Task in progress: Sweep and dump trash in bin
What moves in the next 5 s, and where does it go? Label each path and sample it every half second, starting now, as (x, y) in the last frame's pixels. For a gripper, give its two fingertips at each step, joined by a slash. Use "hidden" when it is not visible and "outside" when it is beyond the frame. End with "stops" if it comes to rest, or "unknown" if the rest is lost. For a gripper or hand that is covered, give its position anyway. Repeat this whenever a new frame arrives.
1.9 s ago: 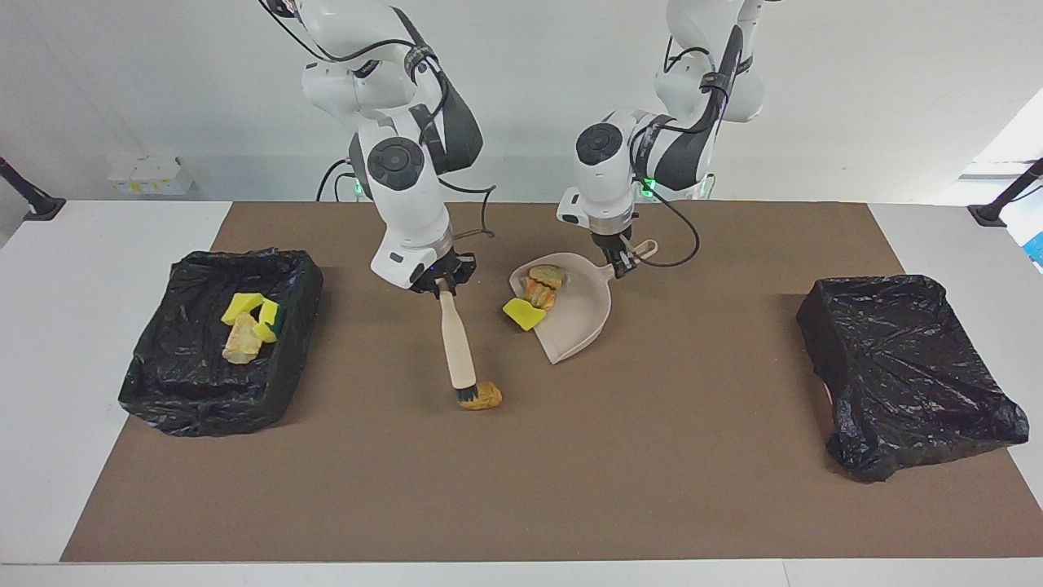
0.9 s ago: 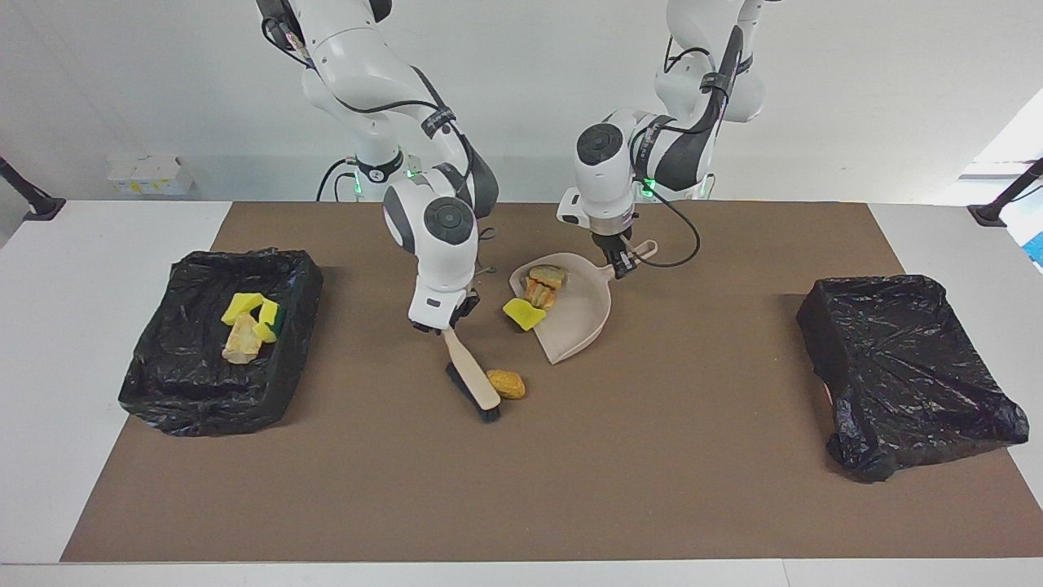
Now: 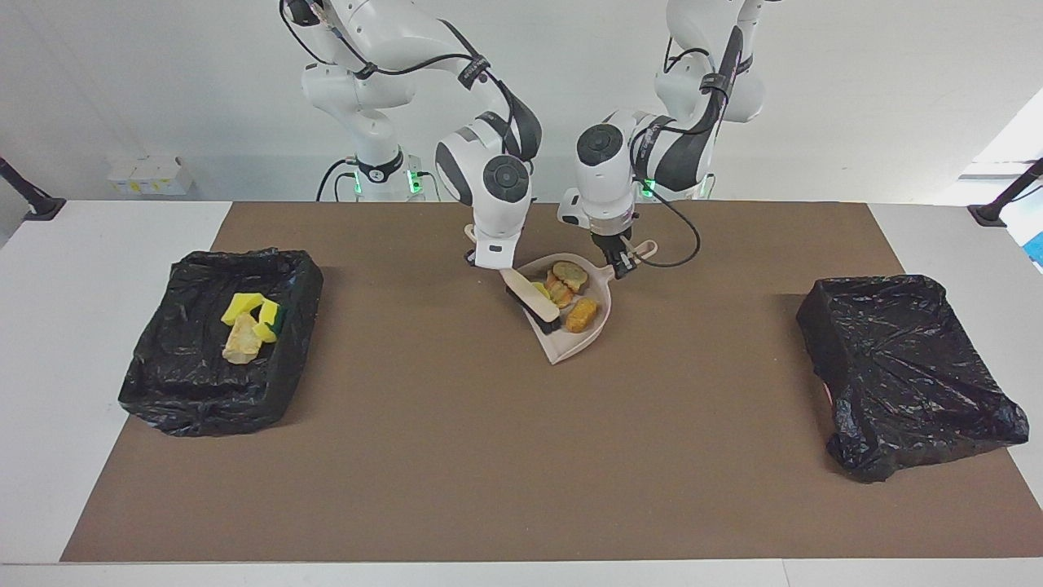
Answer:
beige hand brush: (528, 298) (528, 297) (503, 281) (503, 273) (543, 262) (561, 264) (567, 261) stops
beige dustpan: (570, 300) (570, 300) (574, 306) (587, 301) (683, 288) (745, 289) (868, 294) (925, 296) (994, 298) (1011, 294) (1021, 284)
golden-brown nugget: (582, 315) (582, 315) (582, 321) (594, 316) (688, 306) (758, 306) (893, 307) (953, 307) (1000, 316) (908, 361) (906, 392)
yellow sponge piece: (539, 292) (539, 290) (540, 296) (549, 289) (637, 277) (701, 279) (824, 289) (880, 294) (929, 315) (934, 330) (934, 333)
orange-crusted bread piece: (557, 290) (557, 289) (561, 295) (572, 288) (664, 275) (727, 276) (848, 280) (900, 282) (942, 294) (867, 326) (868, 326)
pale tan bread piece: (570, 276) (570, 276) (579, 281) (592, 275) (686, 262) (746, 262) (859, 264) (912, 266) (955, 274) (895, 318) (903, 321)
robot's left gripper: (612, 267)/(619, 277) (616, 274)/(623, 285) (620, 276)/(625, 288) (669, 270)/(675, 283) (747, 259)/(753, 271) (867, 251)/(880, 263) (980, 244)/(998, 254) outside outside outside outside
robot's right gripper: (487, 259)/(496, 252) (476, 252)/(485, 246) (463, 236)/(473, 231) (489, 225)/(501, 222) (533, 218)/(544, 217) (556, 231)/(567, 231) (540, 219)/(579, 218) (501, 211)/(546, 203) (436, 214)/(486, 200) (327, 220)/(383, 205) (278, 219)/(337, 208)

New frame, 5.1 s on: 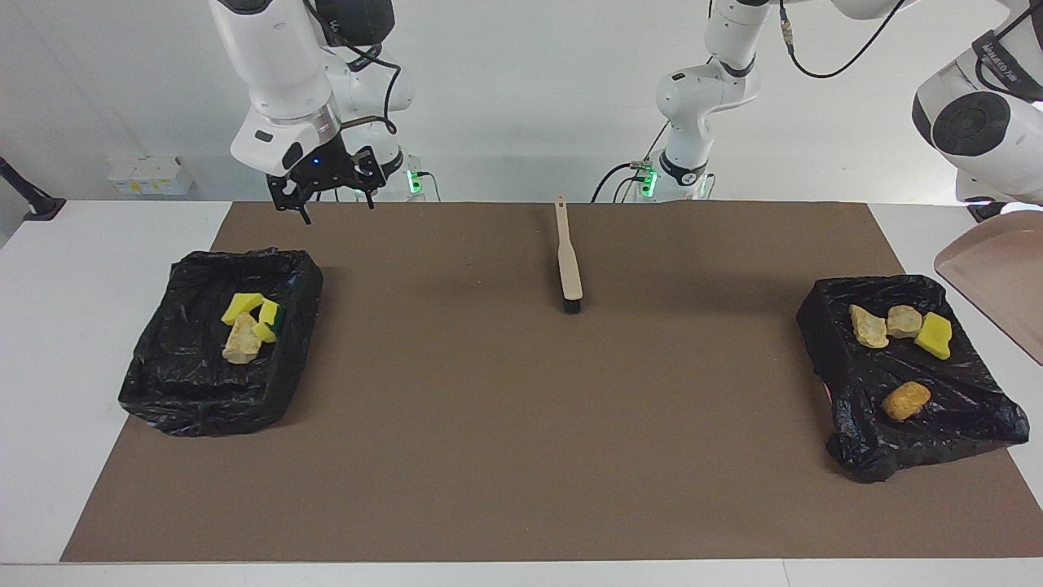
beige dustpan: (1023, 282) (1001, 279) (858, 332) (770, 377) (745, 405) (697, 413) (614, 400) (602, 399) (596, 398) stops
robot's left gripper: outside (964, 246)/(983, 256) (847, 276)/(866, 284) (762, 335)/(780, 339) (685, 353)/(702, 355) (625, 346)/(642, 347) (597, 337)/(613, 337) (586, 338)/(602, 338) (584, 342)/(599, 342) (580, 342)/(598, 343) (565, 338)/(611, 340)
robot's right gripper: (268, 216)/(328, 206) (245, 211)/(305, 206) (240, 208)/(299, 208) (249, 204)/(306, 206) (256, 207)/(312, 210) (249, 224)/(306, 224) stops

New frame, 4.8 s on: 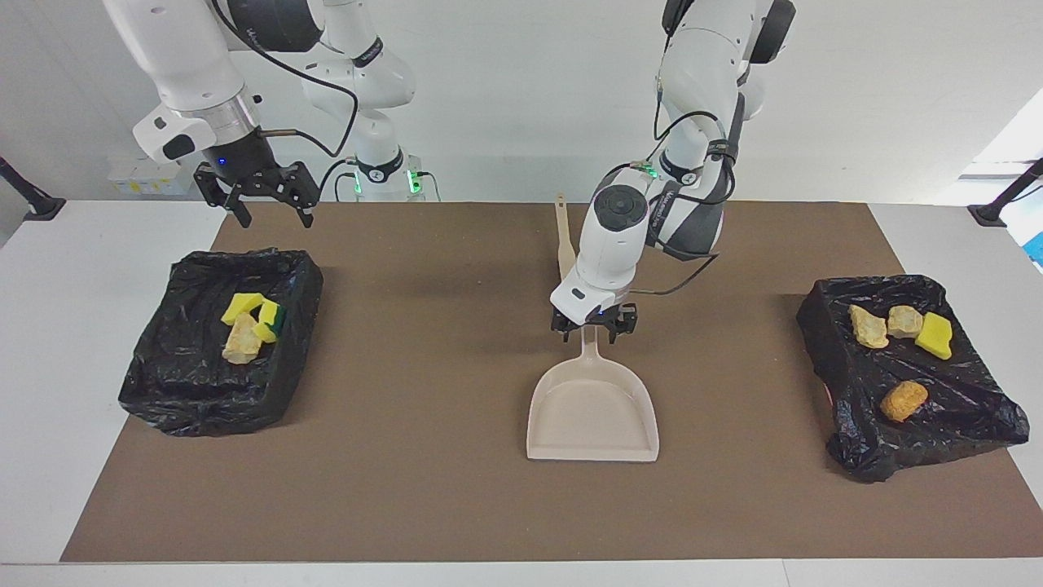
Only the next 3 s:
robot's left gripper: (568, 339)/(608, 341) (580, 341)/(627, 341) (667, 306)/(720, 306) (763, 233)/(823, 235) (800, 179)/(863, 181) (809, 176)/(871, 177) (807, 173)/(869, 174)

